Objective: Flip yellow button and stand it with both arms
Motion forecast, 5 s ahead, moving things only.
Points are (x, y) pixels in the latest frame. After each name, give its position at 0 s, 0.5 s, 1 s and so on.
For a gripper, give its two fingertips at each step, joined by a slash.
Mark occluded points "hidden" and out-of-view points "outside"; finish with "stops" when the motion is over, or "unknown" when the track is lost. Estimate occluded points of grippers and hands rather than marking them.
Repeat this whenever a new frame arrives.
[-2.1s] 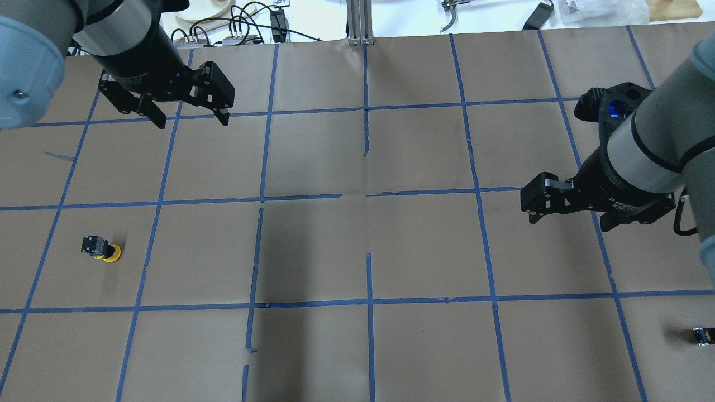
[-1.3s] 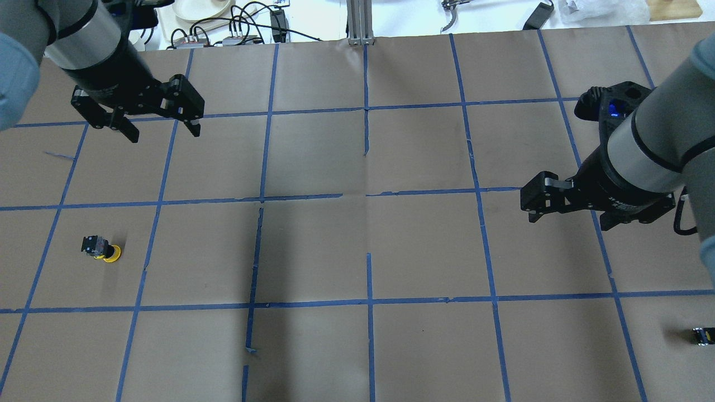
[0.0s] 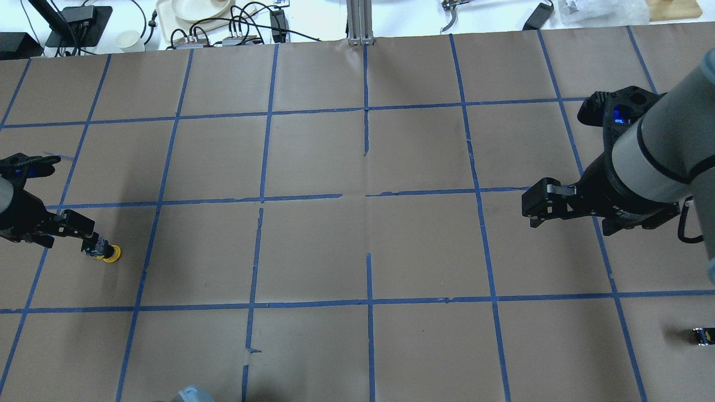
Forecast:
yellow push button: (102, 249) (102, 249) (102, 249) (102, 249) (149, 231) (206, 211) (282, 190) (373, 161) (398, 154) (422, 141) (432, 136)
robot's left gripper: (57, 246)/(98, 242) (74, 252)/(107, 249) (78, 250)/(106, 247) (84, 246)/(102, 244) (110, 232)/(122, 230) (193, 211)/(200, 206) (294, 185)/(297, 176) (364, 168)/(363, 158) (396, 160)/(392, 149) (414, 151)/(408, 139) (422, 147)/(415, 135)
robot's right gripper: (537, 221)/(604, 229) (536, 222)/(603, 230) (531, 224)/(598, 232) (514, 189)/(580, 194) (484, 190)/(547, 188) (510, 185)/(574, 184) (506, 172)/(570, 174) (481, 133)/(540, 153) (470, 88)/(515, 134) (462, 80)/(497, 135) (451, 81)/(483, 141)

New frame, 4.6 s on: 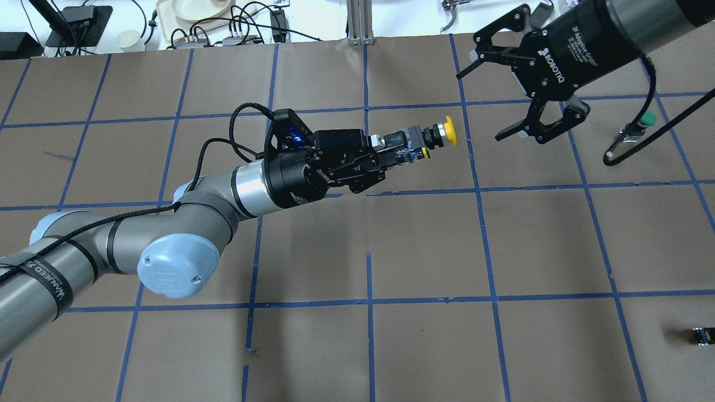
yellow push button: (426, 140) (433, 136) (437, 134) (437, 134) (434, 130) (444, 127) (473, 131) (501, 135) (550, 147) (612, 166) (675, 185)
robot's left gripper: (416, 150)/(411, 138) (422, 147)/(416, 134) (422, 146)/(416, 134) (422, 146)/(416, 134) (422, 146)/(416, 134) (421, 148)/(409, 125) (413, 148)/(408, 111) (365, 129)/(395, 99) (306, 125)/(352, 103) (206, 148)/(264, 138) (183, 145)/(243, 140)
robot's right gripper: (460, 81)/(495, 137) (451, 82)/(483, 141) (451, 89)/(483, 152) (449, 97)/(477, 154) (441, 102)/(454, 132) (443, 99)/(455, 129) (462, 82)/(475, 113) (510, 106)/(532, 127) (616, 138)/(640, 143) (664, 162)/(685, 158) (684, 177)/(702, 171)

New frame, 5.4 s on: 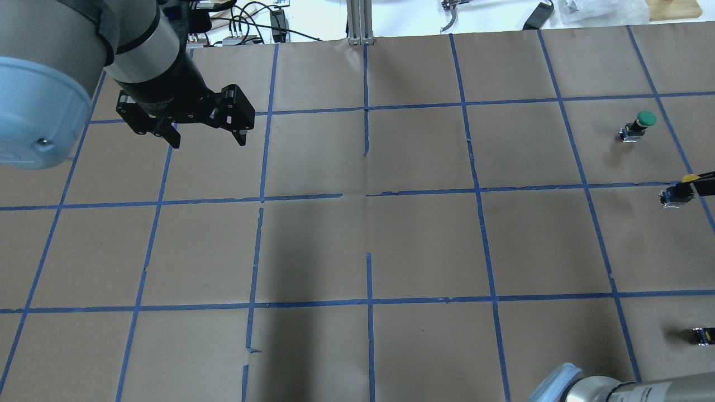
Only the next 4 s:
yellow push button: (679, 192) (673, 205) (669, 211) (666, 216) stops
robot's right gripper: (691, 187)/(706, 180) (687, 200)/(701, 194) (677, 209)/(690, 203) (677, 210)/(691, 205) (676, 212)/(699, 204) (690, 200)/outside (649, 160)/(700, 159) (552, 129)/(617, 134) (512, 140)/(578, 144)

